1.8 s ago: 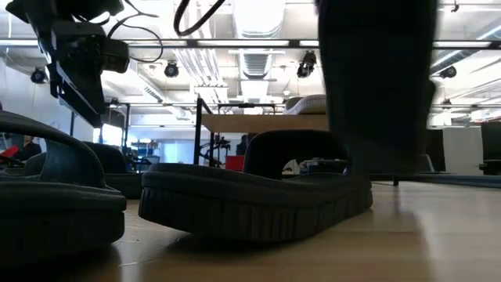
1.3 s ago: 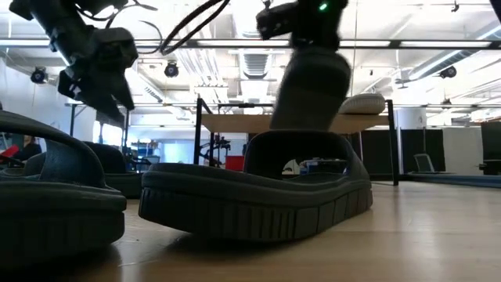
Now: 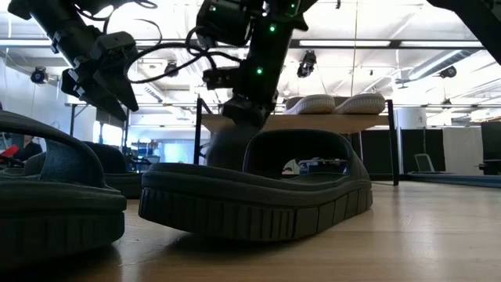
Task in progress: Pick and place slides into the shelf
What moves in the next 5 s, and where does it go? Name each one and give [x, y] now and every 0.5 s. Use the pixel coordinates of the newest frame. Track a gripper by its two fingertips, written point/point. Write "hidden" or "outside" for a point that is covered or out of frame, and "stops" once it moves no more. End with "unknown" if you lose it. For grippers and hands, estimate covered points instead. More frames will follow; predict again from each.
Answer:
black slide sandal: [235, 154] [234, 172] [234, 172] [234, 172] [227, 172] [221, 172] stops
black slide sandal: [91, 173] [91, 173] [91, 173] [91, 173] [91, 173] [91, 173] [91, 173] [91, 173] [91, 173] [96, 173] [108, 174]
robot's left gripper: [127, 113]/[136, 103] [127, 113]/[136, 103] [127, 113]/[136, 104] [127, 113]/[136, 104] [127, 113]/[136, 104] [127, 113]/[136, 105] [127, 114]/[135, 106] [76, 129]/[78, 124] [70, 89]/[71, 80] [67, 40]/[68, 27] [63, 49]/[64, 36]
robot's right gripper: [239, 150]/[244, 143] [238, 116]/[245, 119] [264, 153]/[264, 153] [242, 166]/[242, 166] [254, 189]/[254, 189] [223, 170]/[224, 170] [203, 151]/[204, 151] [147, 90]/[160, 105] [132, 87]/[154, 113] [79, 116]/[99, 145] [47, 135]/[57, 152]

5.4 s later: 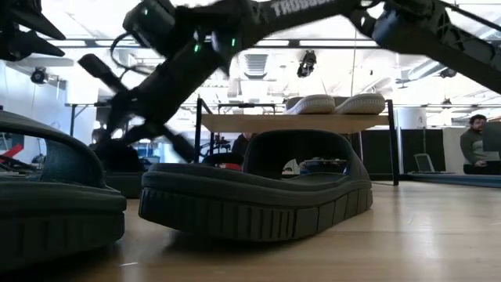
black slide sandal: [117, 174] [239, 102] [264, 88] [251, 104] [284, 81] [325, 70] [322, 119] [299, 160] [289, 165] [279, 170] hidden
robot's left gripper: [62, 52]/[63, 40] [62, 53]/[63, 41] [59, 67]/[59, 62] [57, 67]/[56, 62] stops
robot's right gripper: [96, 155]/[97, 155] [210, 98]/[211, 99] [221, 83]/[222, 83] [218, 91]/[219, 91] [248, 61]/[248, 61] [278, 70]/[279, 71] [286, 122]/[286, 122] [258, 145]/[268, 151] [252, 140]/[272, 147] [250, 121]/[256, 123] [233, 160]/[234, 160]

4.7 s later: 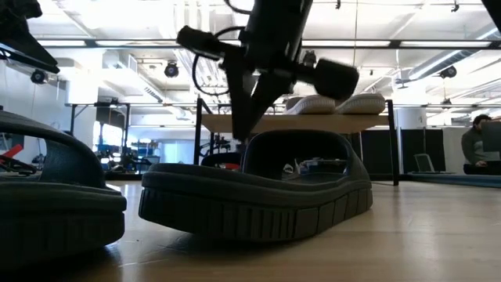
black slide sandal: [257, 188] [262, 187] [265, 187] [265, 187] [265, 187] [265, 187] [265, 187] [265, 187] [265, 187] [274, 184] [287, 165]
robot's right gripper: [239, 138]/[240, 138] [245, 176]/[246, 176] [260, 188]/[260, 188] [273, 184]/[274, 184] [262, 180]/[263, 180] [252, 177]/[253, 177] [202, 59]/[214, 67] [259, 79]/[295, 90] [290, 131]/[317, 129] [294, 138]/[316, 131] [322, 163]/[323, 163]

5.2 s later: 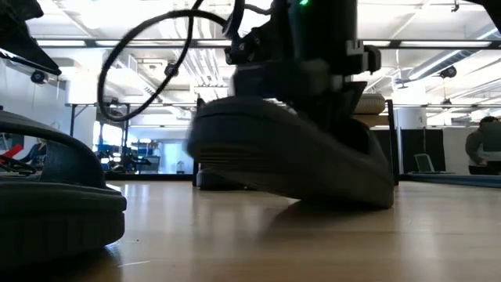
black slide sandal: [292, 153] [295, 79] [337, 68] [373, 79] [405, 91] [438, 103] [443, 138] [427, 154] [414, 170] [421, 174] [425, 175]
robot's left gripper: [58, 70]/[55, 67] [58, 70]/[55, 67] [58, 70]/[55, 67] [58, 70]/[55, 67] [62, 69]/[60, 66] [66, 71]/[70, 66] [67, 71]/[71, 67] [67, 71]/[71, 67] [67, 72]/[72, 67] [68, 73]/[73, 68] [77, 68]/[79, 57]
robot's right gripper: [327, 163]/[327, 162] [302, 97]/[302, 97] [331, 100]/[331, 100] [393, 97]/[393, 97] [403, 107]/[403, 107] [403, 109]/[403, 108] [402, 147]/[402, 146] [384, 155]/[384, 154] [386, 164]/[384, 158] [394, 146]/[392, 141] [409, 114]/[405, 120]

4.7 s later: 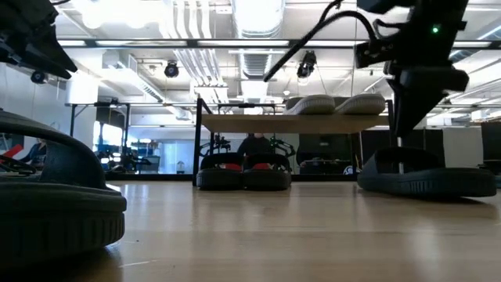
black slide sandal: [43, 192] [43, 192] [43, 192] [43, 192] [45, 193] [163, 178] [280, 163] [287, 162] [275, 159] [273, 164] [271, 172]
robot's left gripper: [69, 74]/[75, 69] [80, 63]/[78, 43] [92, 61]/[96, 28] [14, 103]/[15, 54] outside [242, 56]/[243, 55] [304, 88]/[304, 88] [304, 121]/[309, 104] [309, 123]/[323, 84] [278, 140]/[310, 106] [275, 130]/[315, 92]
robot's right gripper: [399, 137]/[396, 132] [399, 112]/[400, 118] outside outside outside outside outside outside outside stops

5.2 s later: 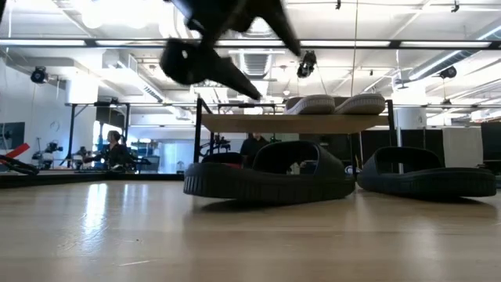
black slide sandal: [425, 175] [425, 175] [425, 175] [425, 175] [425, 175] [425, 175] [425, 175] [424, 175] [421, 174] [418, 174] [415, 174]
black slide sandal: [271, 175] [271, 175] [282, 175] [312, 175] [326, 175] [336, 175] [346, 175] [355, 175] stops
robot's left gripper: [259, 88]/[291, 47] [214, 133]/[213, 133] [230, 182]/[229, 182] [276, 175]/[277, 175] [268, 161]/[269, 161] [288, 179]/[288, 179] [307, 158]/[308, 158] [237, 77]/[237, 76] [200, 31]/[200, 30] [193, 34]/[194, 32] [194, 34]/[194, 33]
robot's right gripper: outside outside outside outside/[427, 1] outside outside outside outside outside [472, 194]/[479, 194] [441, 161]/[447, 164]

